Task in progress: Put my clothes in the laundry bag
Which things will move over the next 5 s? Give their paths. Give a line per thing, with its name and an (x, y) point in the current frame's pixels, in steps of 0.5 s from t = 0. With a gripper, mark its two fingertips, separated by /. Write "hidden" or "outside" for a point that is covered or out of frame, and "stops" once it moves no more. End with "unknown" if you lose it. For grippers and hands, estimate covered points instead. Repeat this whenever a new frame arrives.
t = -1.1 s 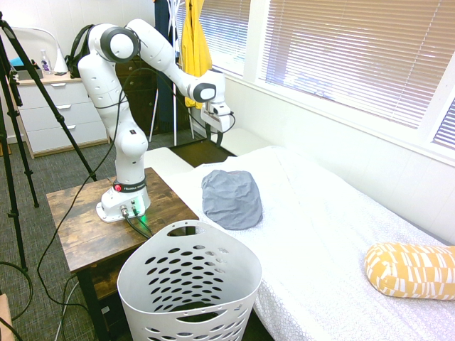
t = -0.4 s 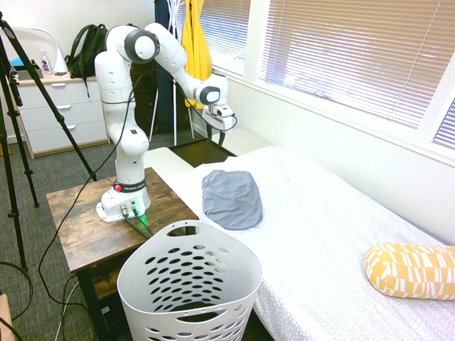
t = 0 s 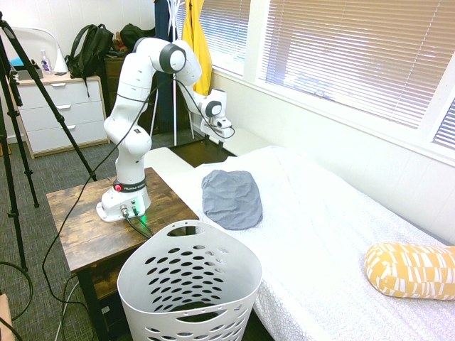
gray garment with red trim: (232, 200) (232, 200) (232, 200) (232, 200) (232, 200) (232, 200) (232, 200) (233, 199) (235, 191) (238, 179) (242, 168)
gripper: (218, 154)/(209, 149) (223, 166)/(213, 161) (223, 172)/(213, 169) (224, 177)/(214, 175) (227, 179)/(217, 178) (228, 181)/(219, 180) (226, 182)/(222, 181) (225, 176)/(225, 176) (234, 154)/(233, 154) (247, 132)/(247, 132) (251, 118)/(250, 118)

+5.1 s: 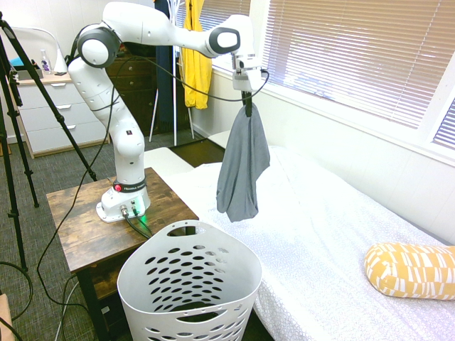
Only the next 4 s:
gray garment with red trim: (242, 165) (230, 169) (219, 201) (208, 234) (203, 254) (202, 263) (201, 282) (200, 302) (199, 313)
gripper: (249, 115)/(249, 115) (237, 114)/(237, 114) (210, 136)/(210, 136) (189, 203)/(189, 202) (187, 249)/(187, 248) (195, 280)/(196, 277) (194, 298)/(198, 288) (217, 264)/(220, 249) (246, 187)/(242, 177)

